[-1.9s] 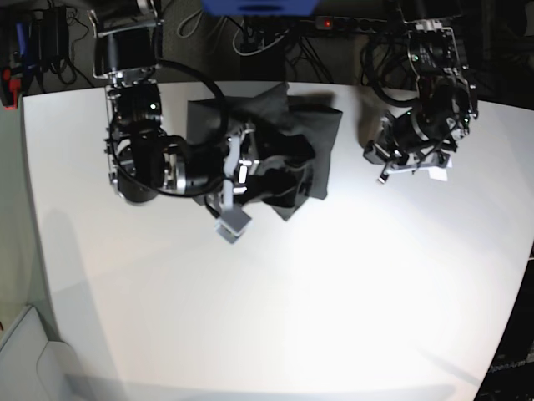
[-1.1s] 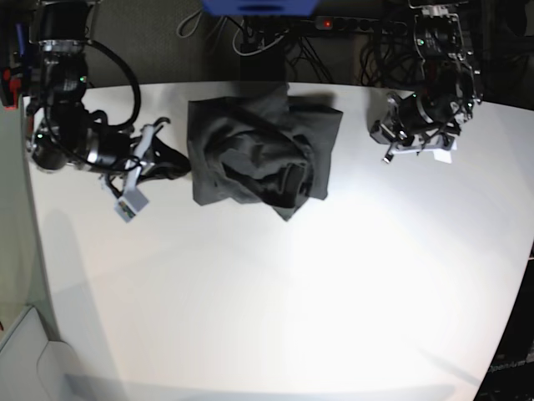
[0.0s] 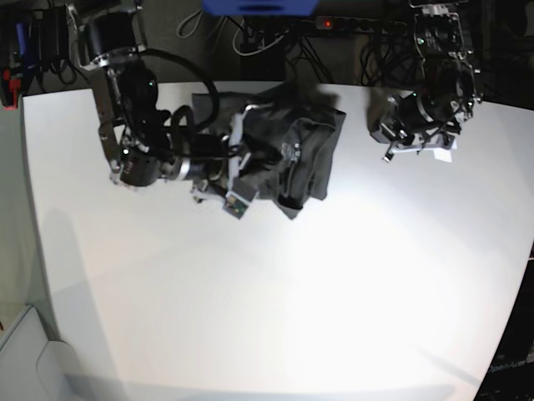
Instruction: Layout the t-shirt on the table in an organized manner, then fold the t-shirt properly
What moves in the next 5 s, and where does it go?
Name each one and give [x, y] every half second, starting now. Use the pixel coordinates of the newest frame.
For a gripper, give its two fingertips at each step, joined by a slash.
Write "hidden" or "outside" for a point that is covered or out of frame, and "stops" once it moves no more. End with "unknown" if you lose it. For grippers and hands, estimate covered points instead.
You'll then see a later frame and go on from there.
robot's left gripper: [378, 141]/[378, 142] [384, 153]/[384, 153] [387, 167]/[387, 167] [398, 149]/[398, 150] [425, 133]/[424, 134] [421, 142]/[421, 143] [335, 135]/[329, 140] [342, 135]/[306, 162] [358, 152]/[324, 183] [327, 161]/[282, 179] [305, 159]/[298, 160]
robot's right gripper: [276, 159]/[274, 161] [295, 138]/[293, 140] [294, 129]/[293, 131] [313, 181]/[312, 183] [314, 182]/[312, 184] [300, 197]/[298, 199] [203, 226]/[201, 228] [181, 204]/[179, 206] [175, 203]/[173, 204] [173, 197]/[171, 199] [172, 199]/[170, 200]

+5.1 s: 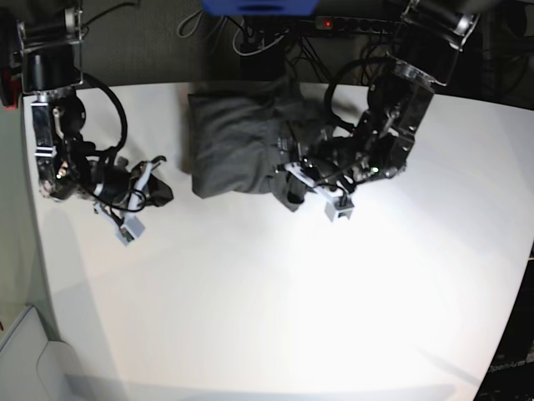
dark grey t-shirt: [259, 144] [263, 166] [241, 172] [206, 179] [199, 186] stops
robot's left gripper: [305, 162]/[298, 163] [298, 200]/[290, 198] [265, 215]/[261, 208] [202, 215]/[202, 207] [189, 258]/[188, 217] [273, 309]/[247, 271] [362, 226]/[319, 204] [322, 199]/[290, 189] [328, 195]/[328, 195] [294, 198]/[294, 198] [283, 197]/[283, 197]
robot's right gripper: [172, 199]/[170, 200] [111, 224]/[109, 225] [45, 208]/[43, 208] [35, 170]/[33, 170] [37, 165]/[35, 165] [40, 182]/[38, 182] [137, 227]/[135, 228] [157, 191]/[155, 192] [161, 185]/[159, 186] [184, 205]/[181, 206] [201, 197]/[199, 198]

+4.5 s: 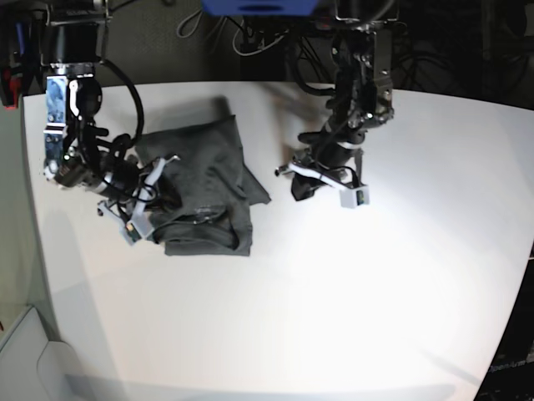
dark grey t-shirt: [199, 187] [199, 188] [199, 189] [198, 189] [197, 188] [199, 189] [200, 190] [200, 190] [199, 190] [197, 190] [187, 188]
robot's left gripper: [294, 198]/[294, 198] [283, 197]/[283, 197] [248, 204]/[248, 204] [222, 216]/[222, 216] [232, 215]/[231, 215] [313, 256]/[313, 256] [352, 233]/[352, 233] [285, 211]/[285, 211] [262, 207]/[262, 207] [241, 206]/[241, 206] [222, 209]/[222, 209]
robot's right gripper: [184, 205]/[181, 206] [201, 197]/[199, 198] [208, 193]/[206, 194] [210, 192]/[208, 194] [211, 191]/[209, 193] [211, 192]/[209, 193] [211, 211]/[209, 213] [211, 208]/[209, 210] [208, 203]/[206, 205] [207, 197]/[205, 199] [207, 198]/[205, 199]

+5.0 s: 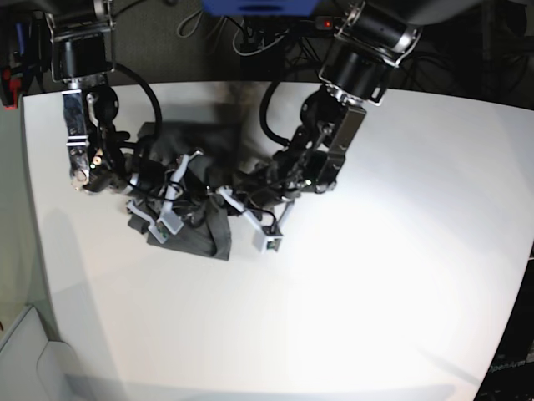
dark grey t-shirt: [187, 188] [187, 186] [186, 185] [186, 183] [186, 183] [187, 183] [188, 182] [187, 175] stops
robot's left gripper: [222, 209]/[222, 209] [224, 202]/[224, 202] [219, 200]/[219, 200] [260, 214]/[260, 214] [344, 213]/[344, 213] [373, 191]/[373, 191] [370, 185]/[370, 185] [369, 167]/[369, 167] [363, 107]/[363, 107] [331, 44]/[331, 44] [340, 2]/[340, 2]
robot's right gripper: [207, 198]/[205, 199] [209, 196]/[206, 198] [209, 192]/[207, 193] [209, 192]/[207, 193] [213, 204]/[211, 205] [235, 186]/[233, 188] [200, 169]/[198, 170] [204, 151]/[202, 152] [185, 109]/[183, 111] [148, 45]/[147, 46] [142, 10]/[141, 10]

